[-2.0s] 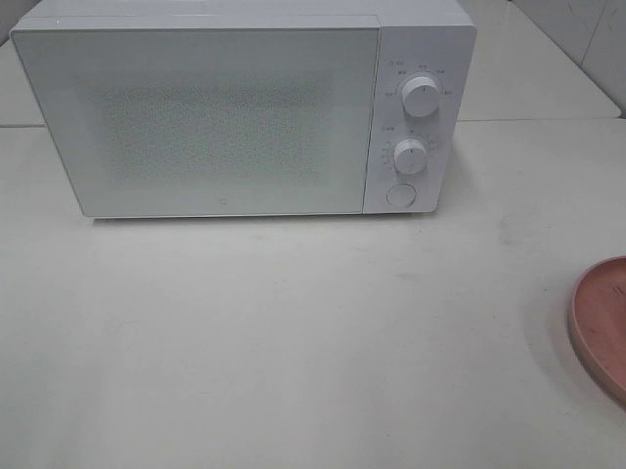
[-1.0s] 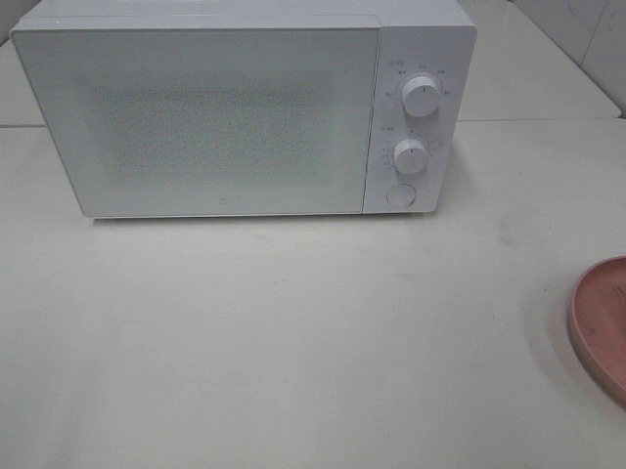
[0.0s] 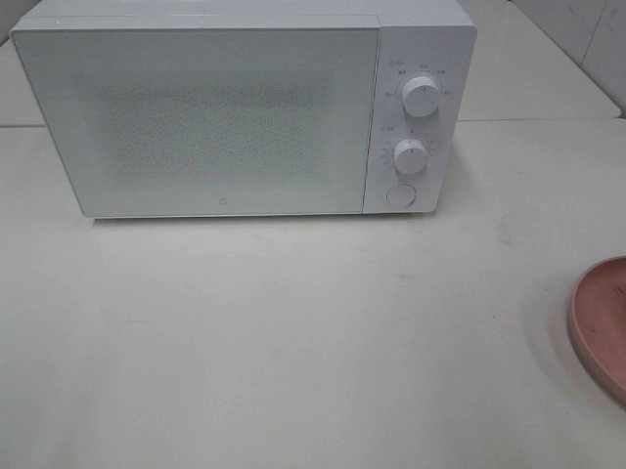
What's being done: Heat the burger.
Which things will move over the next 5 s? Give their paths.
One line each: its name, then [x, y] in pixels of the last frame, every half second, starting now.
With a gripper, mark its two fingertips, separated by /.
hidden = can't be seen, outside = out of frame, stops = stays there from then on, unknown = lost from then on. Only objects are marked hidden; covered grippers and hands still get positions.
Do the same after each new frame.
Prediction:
black robot gripper: outside outside outside outside outside [457, 159]/[467, 157] [434, 203]/[444, 201] [427, 220]/[437, 218] [433, 204]/[443, 206] [454, 221]/[459, 227] [458, 243]/[459, 251]

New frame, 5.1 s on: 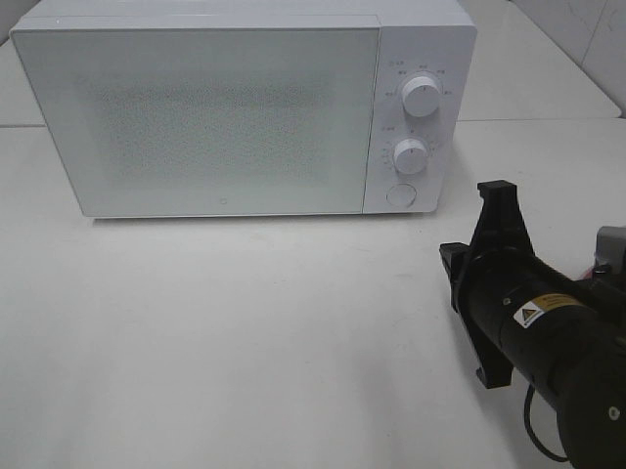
white microwave door: [208, 123] [208, 123] [208, 123] [208, 123] [208, 123] [208, 123] [208, 123] [208, 123] [194, 155] [146, 198] [121, 217]
black robot gripper: [458, 247]/[458, 256] [438, 225]/[438, 234] [424, 210]/[424, 218] [411, 198]/[411, 206] [403, 193]/[403, 200] [401, 193]/[401, 200] [400, 192]/[400, 199] stops

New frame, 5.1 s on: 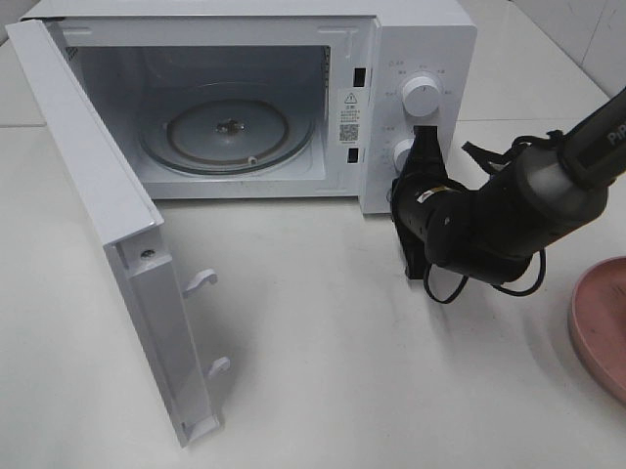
black robot gripper: [403, 188]/[403, 194] [406, 232]/[418, 228] [409, 277]/[433, 261] [428, 314]/[464, 290] [511, 320]/[561, 299] [559, 320]/[615, 300] [556, 330]/[618, 309] [535, 351]/[604, 327] [542, 360]/[612, 340] [549, 362]/[620, 347] [572, 365]/[612, 352]

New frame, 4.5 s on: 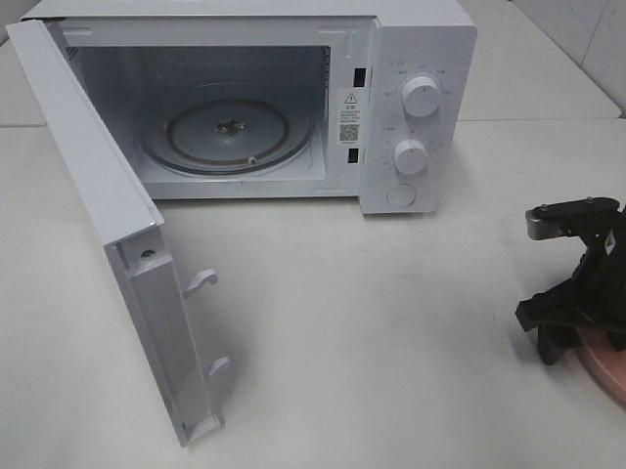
pink plate: [624, 334] [624, 334] [624, 329] [624, 319] [624, 313] [624, 309] [624, 302] [624, 295] [602, 287] [572, 278] [496, 274]
burger: hidden hidden hidden hidden hidden hidden hidden [624, 242] [594, 232] [555, 219] [457, 222]
black robot gripper: [549, 362]/[620, 347] [572, 365]/[612, 352] [597, 364]/[614, 353] [619, 360]/[624, 350] [624, 362]/[624, 351] [624, 366]/[624, 355] [624, 363]/[624, 351] [624, 359]/[624, 345] [615, 352]/[616, 338] [602, 346]/[604, 330] [543, 337]/[545, 320]

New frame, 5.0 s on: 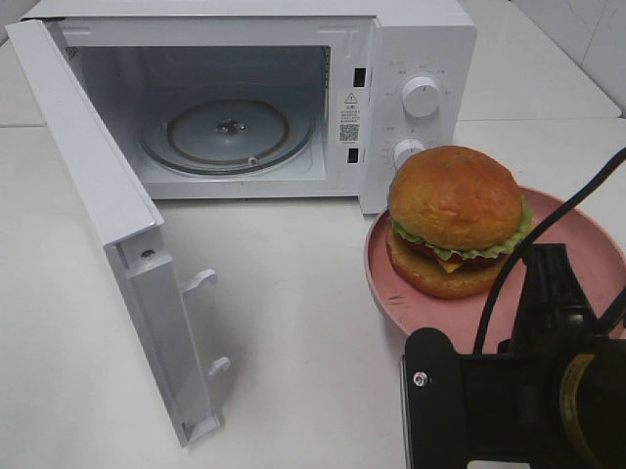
pink plate: [496, 274] [458, 270] [423, 264] [402, 240] [394, 202] [382, 195] [373, 198] [329, 191] [280, 180] [252, 166] [232, 155]
burger: [457, 222] [415, 222] [376, 220] [354, 200] [346, 163] [337, 155] [330, 159] [290, 155] [246, 147] [220, 134] [205, 122]
black robot gripper: [543, 337]/[545, 320] [510, 331]/[513, 314] [480, 319]/[484, 303] [464, 287]/[468, 271] [457, 244]/[461, 229] [451, 229]/[455, 215] [442, 231]/[446, 217] [391, 219]/[395, 206] [335, 204]/[339, 191] [301, 189]/[305, 177] [275, 180]/[279, 168]

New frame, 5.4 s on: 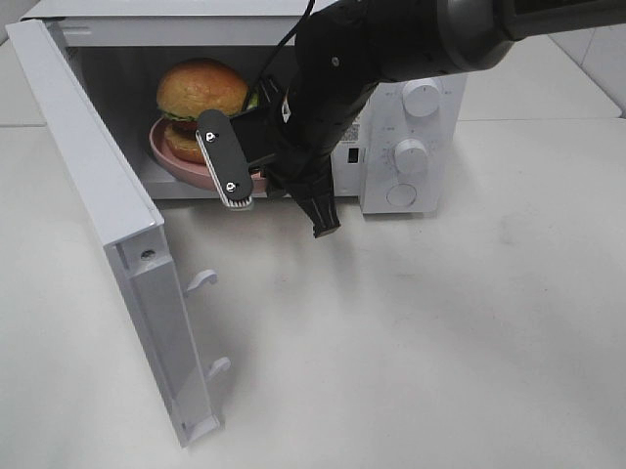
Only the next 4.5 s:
pink plate: [231, 144] [242, 130] [230, 128] stops
burger: [204, 111] [212, 96] [202, 95] stops
black robot gripper: [267, 167]/[270, 156] [263, 154]/[265, 145] [248, 153]/[250, 144] [244, 153]/[246, 144] [243, 158]/[246, 135] [262, 177]/[265, 132] [282, 195]/[284, 128] [337, 218]/[340, 147] [417, 245]/[421, 180] [497, 272]/[502, 213]

